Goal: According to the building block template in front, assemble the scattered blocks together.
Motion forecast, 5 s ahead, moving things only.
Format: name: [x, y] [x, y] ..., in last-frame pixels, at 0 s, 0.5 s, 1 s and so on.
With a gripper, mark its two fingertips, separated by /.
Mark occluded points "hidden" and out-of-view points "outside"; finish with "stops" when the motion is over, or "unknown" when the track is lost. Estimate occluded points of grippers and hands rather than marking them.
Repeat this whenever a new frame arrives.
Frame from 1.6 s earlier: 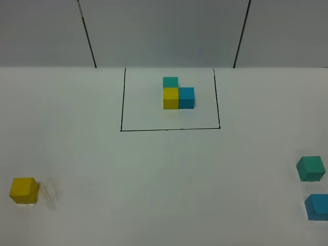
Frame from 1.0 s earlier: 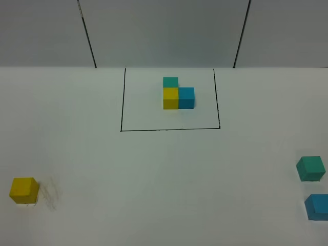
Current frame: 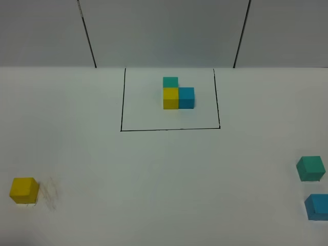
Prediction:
yellow block: [24, 191] [24, 191] [24, 191] [24, 191] [24, 191] [33, 189] [75, 180] [118, 171] [149, 190] [153, 195] [153, 198]
left gripper: outside outside outside [36, 178]/[0, 180] [40, 184]/[2, 188] [50, 188]/[14, 191] [83, 184]/[66, 178] [115, 180]/[118, 164] [150, 200]/[151, 182] [154, 204]/[156, 187] [152, 206]/[155, 187]

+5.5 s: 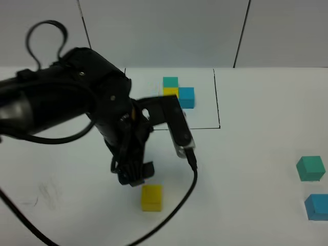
right gripper: outside outside outside outside outside outside outside outside [315, 205]/[327, 202] [310, 205]/[327, 202] [303, 205]/[327, 202]

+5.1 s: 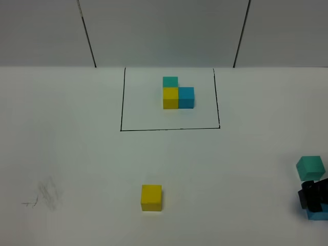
blue block: [319, 207] [320, 207] [301, 203] [252, 197] [208, 197] [187, 196] [178, 194] [172, 194] [170, 195] stops
right gripper: [302, 205]/[327, 202] [301, 211]/[327, 206] [293, 211]/[307, 201] [249, 210]/[257, 190] [208, 209]/[211, 189] [187, 206]/[187, 187] [178, 205]/[178, 186] [172, 204]/[172, 186] [171, 205]/[170, 187] [170, 208]/[170, 189] [182, 194]/[172, 177]

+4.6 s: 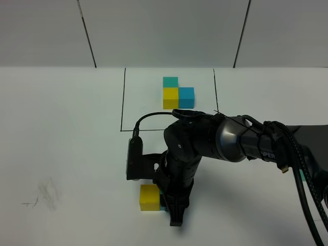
green block: [311, 169] [311, 169] [311, 169] [311, 169] [311, 169] [308, 169] [286, 161] [231, 157] [177, 153] [147, 154] [148, 162]
right gripper: [170, 209]/[170, 188] [185, 191]/[173, 174] [262, 160]/[252, 139] [278, 166]/[289, 151] [290, 172]/[320, 162] [294, 175]/[319, 168] [275, 167]/[296, 162] [220, 162]/[242, 158] [164, 157]/[189, 155] [133, 158]/[159, 157] [135, 166]/[161, 164]

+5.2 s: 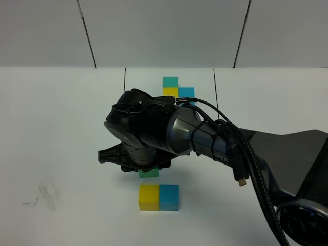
green block: [149, 166] [149, 171] [149, 178] [149, 182] stops
right gripper: [136, 170]/[161, 168] [136, 176]/[162, 174] [136, 182]/[162, 180] [136, 186]/[162, 183] [136, 186]/[161, 184] [135, 187]/[160, 185] [134, 187]/[160, 186] [118, 171]/[171, 165] [187, 89]/[179, 77] outside outside

